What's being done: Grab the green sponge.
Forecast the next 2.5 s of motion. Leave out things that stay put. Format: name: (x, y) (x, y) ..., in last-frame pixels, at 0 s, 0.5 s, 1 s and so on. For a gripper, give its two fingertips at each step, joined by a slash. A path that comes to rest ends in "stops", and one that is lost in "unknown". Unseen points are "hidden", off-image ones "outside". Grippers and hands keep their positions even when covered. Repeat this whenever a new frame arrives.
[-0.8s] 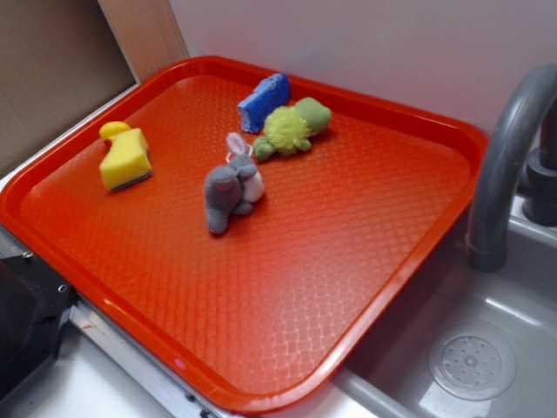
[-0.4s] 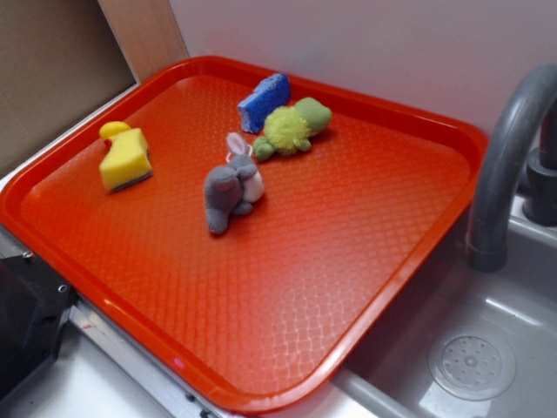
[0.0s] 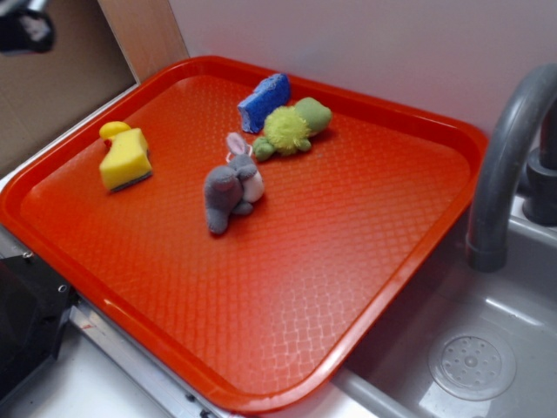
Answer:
yellow sponge with green scouring pad: (126, 161) (127, 161) (127, 160) (125, 157) (117, 139) (110, 125)
black robot gripper: (0, 57)/(26, 48) (36, 99)/(72, 92) (72, 142)/(118, 137) (99, 171)/(152, 170) (92, 149)/(135, 155) (85, 131)/(122, 144)

